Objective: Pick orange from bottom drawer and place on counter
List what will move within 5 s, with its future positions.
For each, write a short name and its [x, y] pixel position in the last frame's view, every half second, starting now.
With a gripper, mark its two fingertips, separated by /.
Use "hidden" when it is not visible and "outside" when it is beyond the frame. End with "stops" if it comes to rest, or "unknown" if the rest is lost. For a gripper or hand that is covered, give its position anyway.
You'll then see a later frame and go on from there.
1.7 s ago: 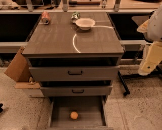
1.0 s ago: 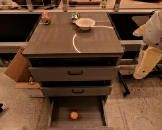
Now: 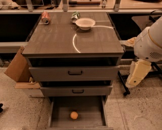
robot gripper: [124, 43]/[127, 87] [117, 54]/[122, 95] [113, 62]/[118, 100] [110, 65]/[115, 102] [108, 68]/[112, 104] [106, 74]/[109, 109] [104, 78]/[107, 112] [101, 81]/[104, 114] [98, 84]/[102, 116] [96, 87]/[100, 117] [93, 91]/[98, 119]

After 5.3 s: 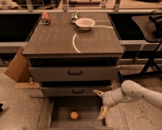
robot gripper: [93, 91]/[98, 119] [91, 93]/[96, 120] [88, 96]/[93, 123] [87, 98]/[92, 124] [86, 101]/[91, 127] [85, 104]/[90, 129] [84, 103]/[88, 128] [83, 103]/[85, 127] [81, 102]/[82, 126] [80, 102]/[80, 125] [79, 102]/[79, 123]

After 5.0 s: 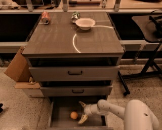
robot gripper: [79, 102]/[79, 123] [78, 103]/[77, 124] [77, 103]/[76, 124] [76, 103]/[75, 124] [75, 103]/[75, 124] [73, 106]/[73, 121] [71, 109]/[71, 118] [72, 110]/[72, 119] [73, 110]/[74, 120] [74, 110]/[75, 121] [72, 110]/[74, 120]

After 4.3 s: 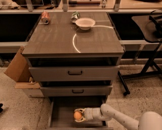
orange: [78, 115] [77, 115] [75, 114] [74, 113] [74, 110] [73, 108] [72, 101] [71, 93] [70, 90] [72, 86] [74, 77]
robot gripper: [74, 111]/[75, 121] [73, 110]/[74, 120] [71, 109]/[73, 120] [70, 108]/[72, 119] [69, 106]/[71, 117] [68, 103]/[70, 115] [67, 95]/[68, 108] [65, 87]/[66, 100] [65, 84]/[66, 97] [66, 79]/[67, 93] [69, 70]/[69, 84]

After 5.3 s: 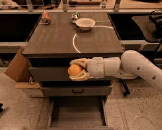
orange: [75, 71] [75, 67] [77, 60] [78, 50] [77, 47] [74, 42] [70, 38] [66, 35] [65, 34] [65, 32] [66, 31]
robot gripper: [70, 63]/[69, 77] [70, 60]/[69, 74] [73, 52]/[70, 65] [75, 43]/[72, 54] [74, 40]/[71, 51] [72, 35]/[67, 45] [68, 31]/[63, 40] [65, 29]/[59, 37] [65, 28]/[58, 35] [66, 27]/[59, 33] [67, 26]/[59, 31]

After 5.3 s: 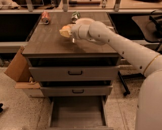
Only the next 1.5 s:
orange: [67, 30] [67, 33] [67, 34] [67, 35]
robot gripper: [67, 25]/[59, 31] [74, 23]/[56, 35] [78, 19]/[57, 34] [81, 15]/[59, 32]

